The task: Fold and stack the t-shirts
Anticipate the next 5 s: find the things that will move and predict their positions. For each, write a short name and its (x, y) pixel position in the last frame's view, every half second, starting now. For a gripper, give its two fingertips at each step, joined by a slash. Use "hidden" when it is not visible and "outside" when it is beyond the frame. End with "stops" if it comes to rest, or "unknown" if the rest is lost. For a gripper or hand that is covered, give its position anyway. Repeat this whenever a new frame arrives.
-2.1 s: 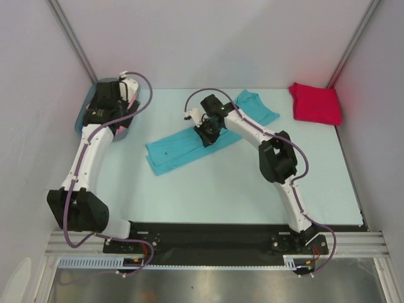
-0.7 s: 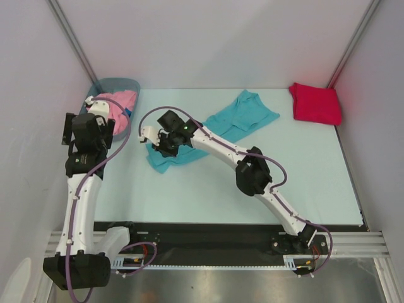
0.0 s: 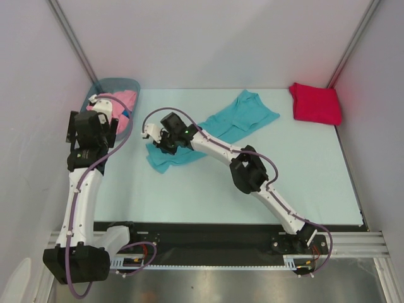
teal t-shirt: (213, 134) (213, 135) (220, 136) (222, 139) (222, 139) (222, 139) (222, 139) (222, 139) (222, 139) (222, 141) (222, 148)
robot's left gripper: (75, 131)/(102, 135) (75, 126)/(102, 130) (76, 111)/(103, 116) (81, 98)/(108, 104) (106, 99)/(129, 108) (155, 129)/(166, 145) (182, 141)/(182, 141) (202, 163)/(202, 163) (198, 172)/(198, 172) (198, 176)/(198, 176) (190, 194)/(190, 194)
robot's right gripper: (163, 153)/(163, 153) (164, 159)/(164, 159) (197, 173)/(197, 173) (213, 186)/(213, 186) (216, 180)/(216, 180) (272, 111)/(272, 111) (288, 94)/(289, 94) (284, 92)/(302, 77) (287, 88)/(306, 72) (283, 88)/(301, 72) (277, 89)/(295, 73)

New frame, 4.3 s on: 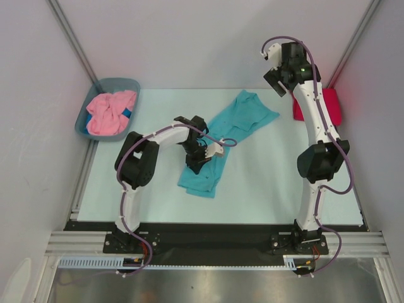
teal t-shirt: (222, 139) (222, 146) (222, 153) (218, 160) (215, 163) (215, 163) (215, 163) (215, 163) (217, 162) (219, 160) (222, 158)
robot's left gripper: (198, 174)/(198, 174) (191, 191)/(191, 191) (188, 200)/(188, 200) (184, 200)/(183, 203) (183, 134)/(188, 151) (158, 123)/(169, 138) (148, 119)/(161, 135) (147, 115)/(160, 131) stops
robot's right gripper: (284, 88)/(302, 72) (278, 89)/(296, 73) (276, 89)/(294, 73) (271, 92)/(288, 79) (257, 118)/(257, 118) (238, 127)/(238, 127) (243, 128)/(243, 128) (252, 125)/(252, 125) (260, 121)/(260, 121) (265, 114)/(265, 114) (268, 108)/(268, 108)

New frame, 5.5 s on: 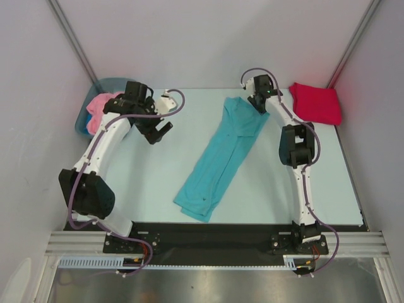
teal t-shirt: (222, 158) (222, 158) (222, 158) (222, 158) (220, 158) (217, 161) (214, 162) (217, 152) (219, 146) stops
robot's left gripper: (148, 123)/(160, 140) (150, 128)/(161, 146) (146, 126)/(158, 145) (145, 121)/(157, 140) (144, 119)/(156, 138) (133, 114)/(147, 131) (125, 112)/(141, 128) (126, 110)/(142, 125) (127, 109)/(143, 124) (134, 115)/(149, 130) (129, 118)/(146, 132)
robot's right gripper: (263, 111)/(268, 106) (235, 118)/(235, 118) (246, 122)/(246, 122) (245, 121)/(245, 121) (241, 119)/(241, 119) (232, 117)/(232, 117) (223, 118)/(223, 118) (225, 109)/(225, 109) (233, 107)/(234, 105) (224, 110)/(235, 96) (232, 188)/(233, 171)

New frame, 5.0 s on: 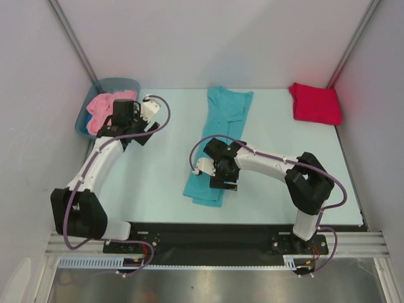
teal t-shirt: (219, 146) (219, 146) (219, 146) (219, 146) (219, 146) (219, 146) (219, 146) (219, 145) (221, 138) (223, 130) (223, 127)
robot's left gripper: (127, 120)/(144, 134) (108, 129)/(128, 143) (106, 132)/(126, 146) (104, 126)/(125, 140) (102, 119)/(123, 134) (101, 114)/(121, 129) (99, 105)/(120, 121) (105, 119)/(126, 133) (119, 133)/(138, 148) (123, 133)/(141, 148) (125, 131)/(143, 146)
robot's right gripper: (231, 188)/(233, 172) (210, 198)/(209, 181) (203, 210)/(200, 192) (198, 203)/(196, 186) (198, 195)/(199, 179) (203, 198)/(203, 185) (208, 201)/(209, 192) (209, 194)/(209, 194) (206, 173)/(206, 173) (221, 147)/(221, 147) (222, 136)/(222, 136)

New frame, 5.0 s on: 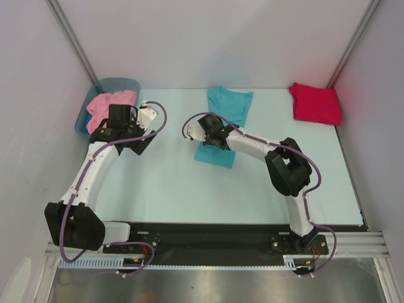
robot's left gripper: (125, 131)/(142, 146) (125, 131)/(143, 146) (125, 131)/(143, 146) (125, 131)/(143, 145) (125, 130)/(143, 144) (124, 125)/(143, 140) (124, 125)/(143, 140) (124, 124)/(142, 138) (124, 119)/(142, 134) (125, 113)/(144, 128) (128, 111)/(146, 126)
robot's right gripper: (222, 136)/(222, 136) (222, 133)/(222, 133) (224, 130)/(224, 130) (227, 123)/(231, 113) (215, 146)/(217, 139) (219, 173)/(219, 159) (217, 161)/(218, 149) (220, 156)/(220, 155) (213, 151)/(213, 151) (212, 155)/(212, 155) (211, 156)/(211, 156)

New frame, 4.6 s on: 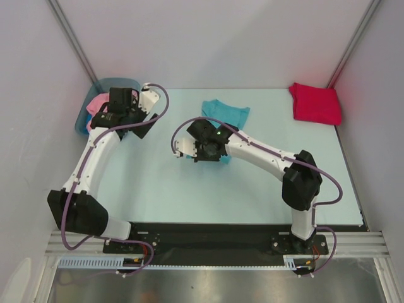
robot's left gripper: (127, 113)/(145, 128) (128, 111)/(146, 126) (131, 111)/(148, 125) (132, 110)/(150, 125) (134, 107)/(151, 122) (137, 106)/(153, 121) (140, 104)/(156, 119) (139, 104)/(155, 119) (134, 102)/(151, 117) (129, 109)/(147, 123) (132, 100)/(149, 114)
robot's right gripper: (211, 156)/(211, 156) (212, 148)/(212, 148) (222, 126)/(222, 126) (225, 117)/(225, 117) (227, 110)/(227, 110) (229, 115)/(231, 99) (227, 112)/(234, 96) (220, 128)/(220, 128) (205, 134)/(205, 134) (203, 133)/(203, 133) (203, 125)/(203, 125)

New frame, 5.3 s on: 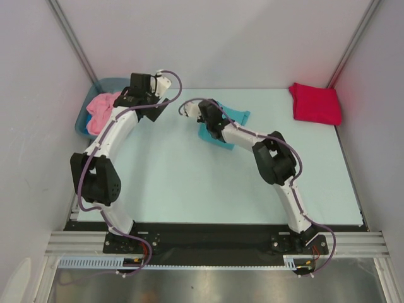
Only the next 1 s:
robot's right gripper: (216, 109)/(216, 109) (224, 113)/(224, 113) (224, 99)/(224, 99)

